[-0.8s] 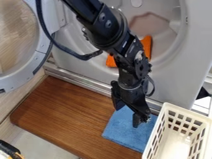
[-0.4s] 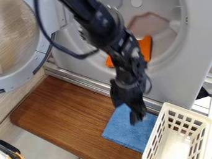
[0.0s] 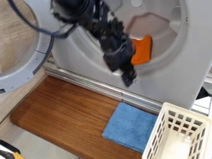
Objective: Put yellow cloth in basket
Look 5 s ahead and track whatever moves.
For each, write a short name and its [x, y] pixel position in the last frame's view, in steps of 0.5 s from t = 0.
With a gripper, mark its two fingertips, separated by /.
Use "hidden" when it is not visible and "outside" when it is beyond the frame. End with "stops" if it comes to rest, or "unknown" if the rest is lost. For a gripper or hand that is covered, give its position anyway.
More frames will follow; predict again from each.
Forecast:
orange-yellow cloth: [131, 53] [131, 53] [131, 53] [131, 53] [134, 64] [143, 82] [164, 111] [170, 125] [176, 139] [181, 151] [181, 149]
black robot gripper: [113, 70]/[128, 86] [115, 53]/[131, 66] [116, 54]/[131, 65] [120, 58]/[130, 65] [128, 66]/[135, 73] [142, 81]/[148, 89] [163, 108]/[170, 119] [165, 119]/[175, 132] [168, 130]/[181, 145] [166, 134]/[183, 153] [150, 116]/[175, 136]

